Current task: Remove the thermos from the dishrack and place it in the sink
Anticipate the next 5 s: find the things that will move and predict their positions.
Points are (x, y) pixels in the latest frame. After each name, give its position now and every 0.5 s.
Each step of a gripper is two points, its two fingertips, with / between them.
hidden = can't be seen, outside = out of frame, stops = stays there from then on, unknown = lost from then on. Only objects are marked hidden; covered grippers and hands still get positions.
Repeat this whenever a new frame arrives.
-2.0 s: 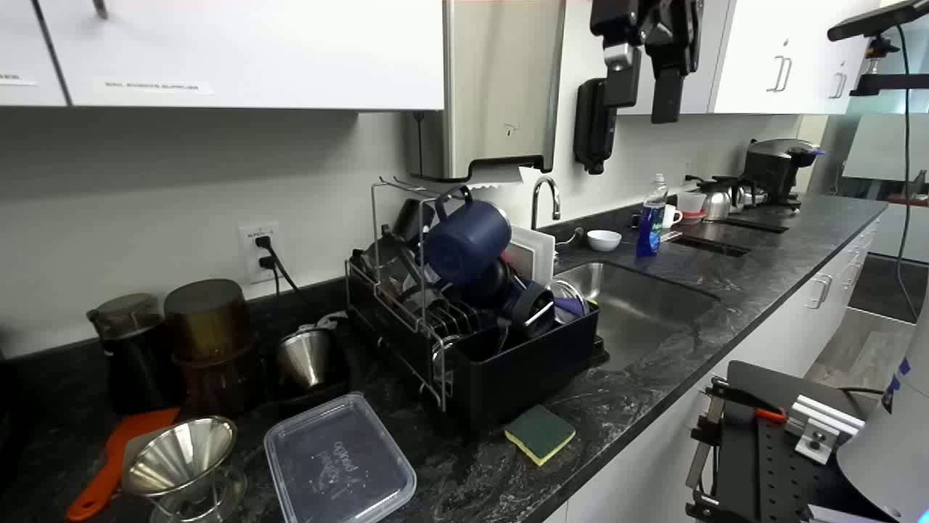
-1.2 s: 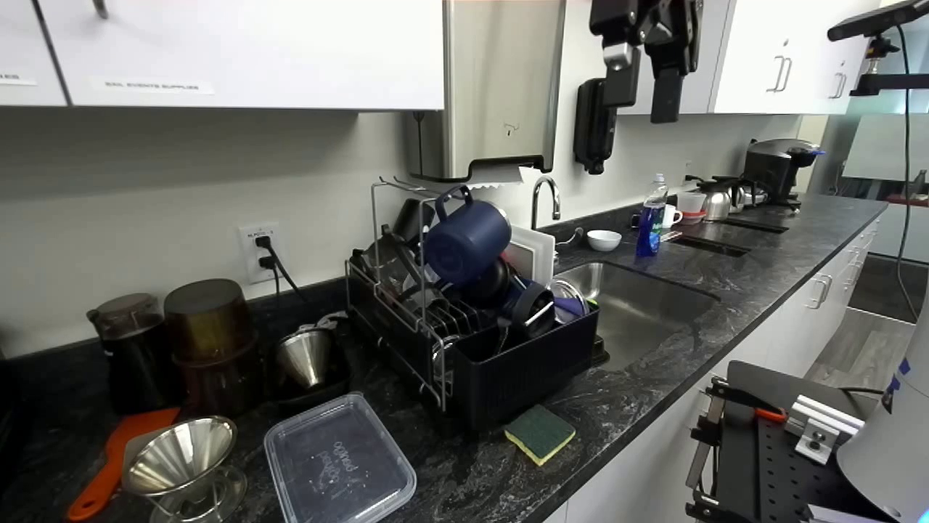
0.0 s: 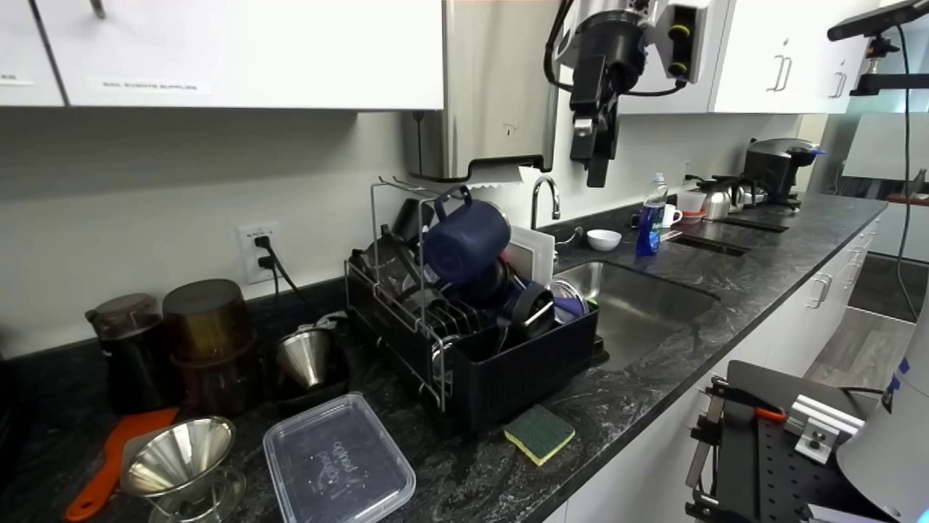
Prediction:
gripper: (592, 186)/(580, 163) (587, 192)/(574, 171) (570, 208)/(576, 186) (558, 197)/(572, 177) (553, 198)/(566, 178) (544, 213)/(559, 202) (516, 219)/(542, 205) (522, 219)/(562, 199) (514, 219)/(551, 202) (514, 219)/(551, 203) (498, 211)/(543, 198)

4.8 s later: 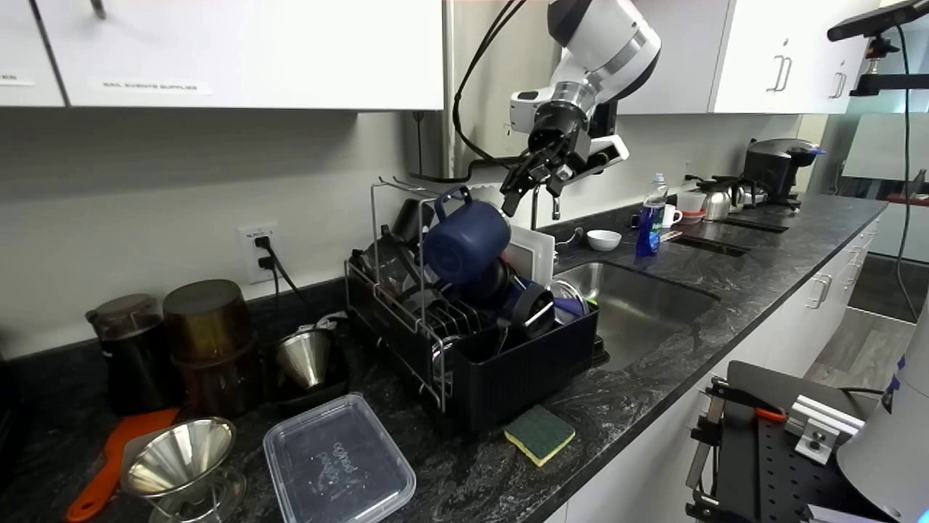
dark blue thermos mug: (466, 240) (466, 240) (466, 240) (466, 240) (466, 240) (466, 240) (466, 240) (468, 233) (472, 224) (478, 212) (515, 197)
gripper: (509, 215)/(551, 198) (495, 215)/(543, 207) (499, 218)/(551, 214) (500, 225)/(553, 224) (487, 230)/(538, 231) (485, 236)/(537, 237) (487, 238)/(525, 239) (498, 242)/(509, 242) (503, 241)/(506, 241) (517, 214)/(522, 214) (557, 201)/(562, 200)

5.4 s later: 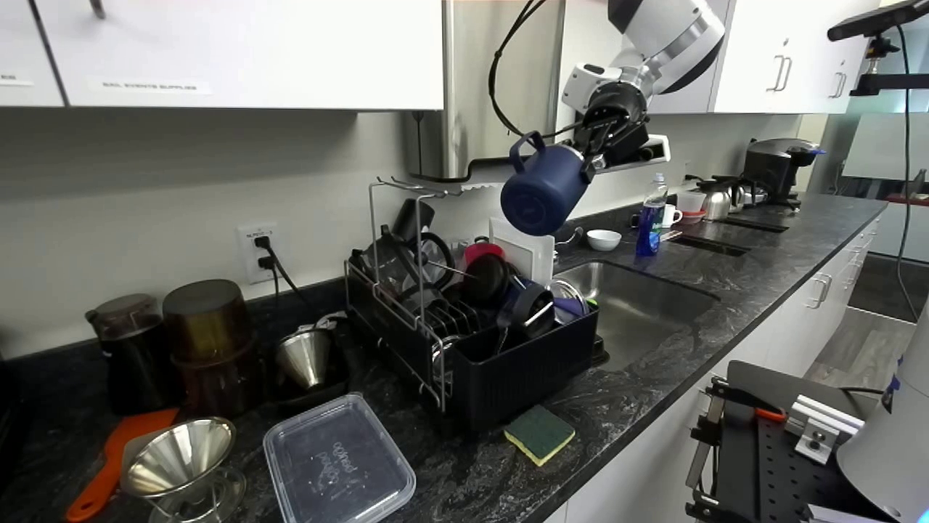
dark blue thermos mug: (544, 187) (559, 178) (577, 180) (596, 185) (615, 198) (629, 203) (640, 208) (640, 209) (639, 221) (653, 246) (669, 272)
gripper: (579, 184)/(583, 183) (589, 171)/(592, 171) (604, 176)/(607, 176) (617, 182)/(619, 182) (633, 194)/(634, 194) (645, 202)/(646, 203) (652, 205)/(653, 205) (652, 205)/(652, 205) (648, 218)/(648, 219) (657, 243)/(656, 244) (672, 270)/(671, 271)

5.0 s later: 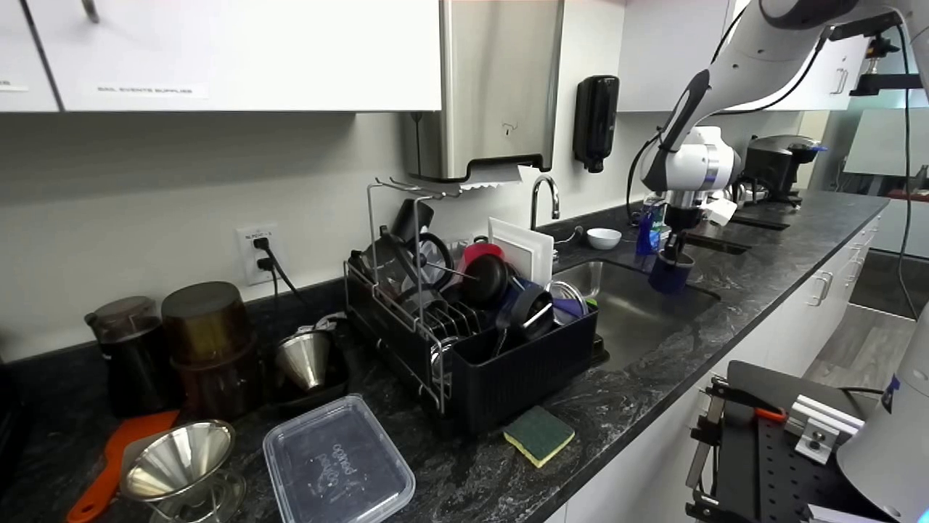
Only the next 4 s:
dark blue thermos mug: (669, 272) (673, 287) (660, 297) (650, 305) (651, 309) (651, 313) stops
gripper: (672, 270)/(671, 271) (676, 286)/(675, 287) (657, 295)/(657, 296) (654, 307)/(654, 308) (654, 312)/(655, 313) (655, 316)/(655, 318) (655, 314)/(656, 321) (652, 295)/(655, 309) (663, 259)/(664, 271)

